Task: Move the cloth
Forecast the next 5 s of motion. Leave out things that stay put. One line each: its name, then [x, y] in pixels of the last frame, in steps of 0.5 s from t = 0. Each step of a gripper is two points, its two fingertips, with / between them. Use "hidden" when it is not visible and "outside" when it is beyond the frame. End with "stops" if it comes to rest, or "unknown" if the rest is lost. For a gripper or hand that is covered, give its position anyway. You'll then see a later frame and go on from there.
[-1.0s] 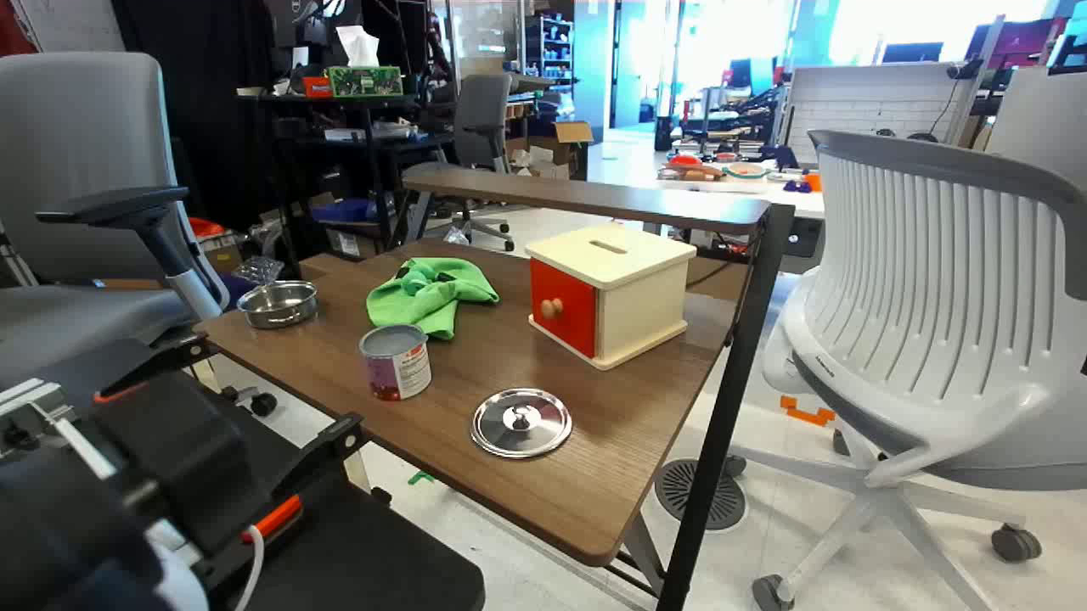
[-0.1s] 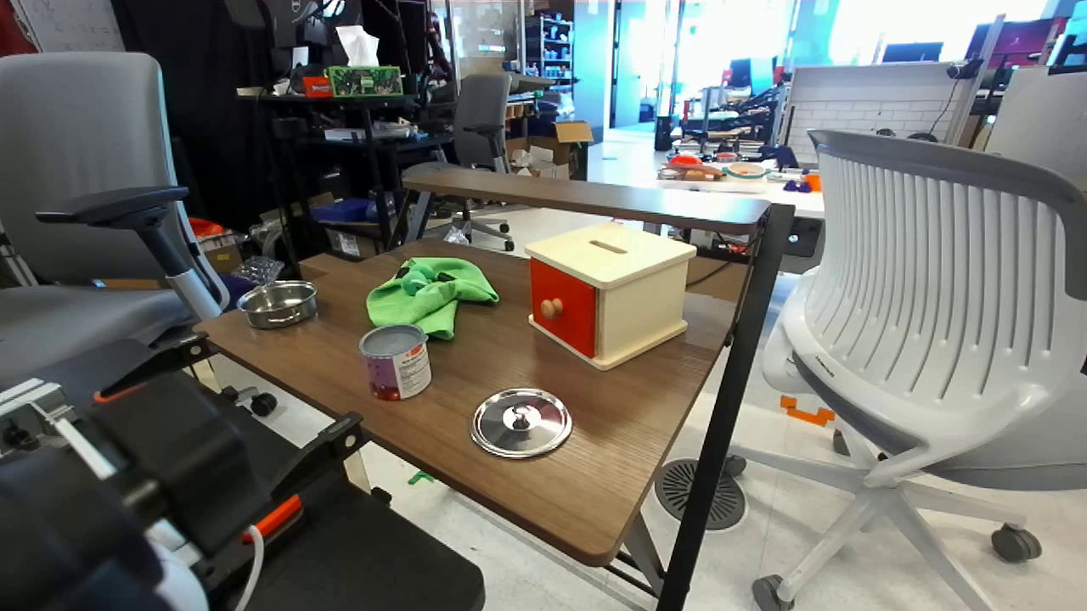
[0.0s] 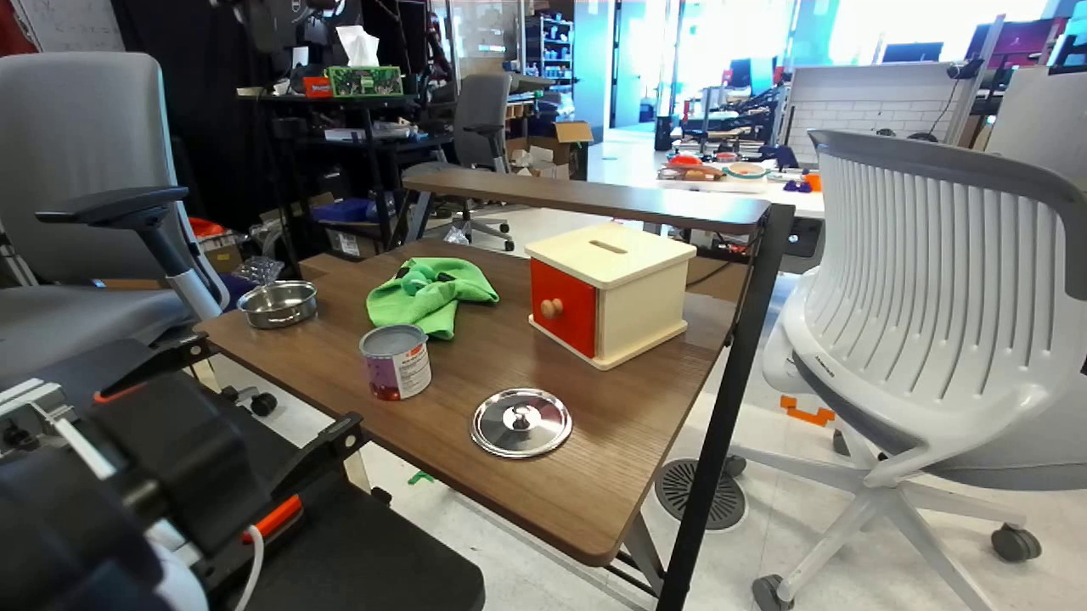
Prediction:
green cloth: [430, 294] [430, 294] [430, 294] [430, 295] [430, 294] [432, 287] [434, 280] [436, 260] [434, 215] [420, 188] [426, 219]
gripper: [323, 3]/[273, 47] [399, 179]/[342, 194] [423, 265]/[366, 269] [440, 301]/[380, 311] [454, 322]/[404, 332] [447, 331]/[430, 334] [443, 319]/[438, 320] [448, 244]/[443, 246] [436, 162]/[432, 164] [414, 119]/[410, 121] [416, 165]/[412, 167]

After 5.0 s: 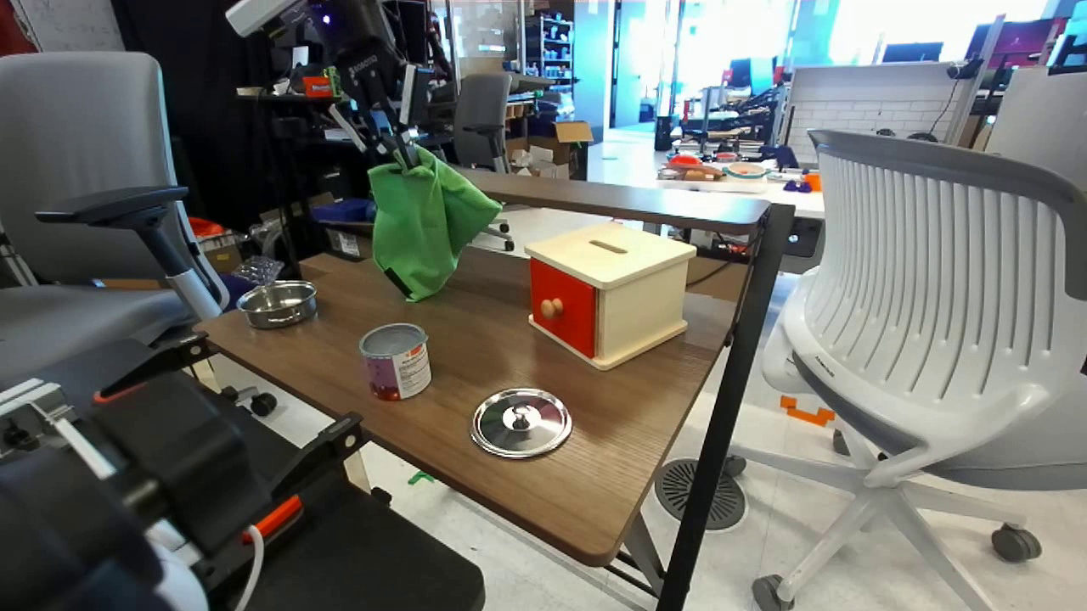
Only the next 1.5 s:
green cloth: [426, 219] [442, 249] [446, 288] [453, 295]
gripper: [416, 165]/[412, 167] [420, 208]/[416, 209] [426, 293]/[422, 294] [448, 303]/[427, 308]

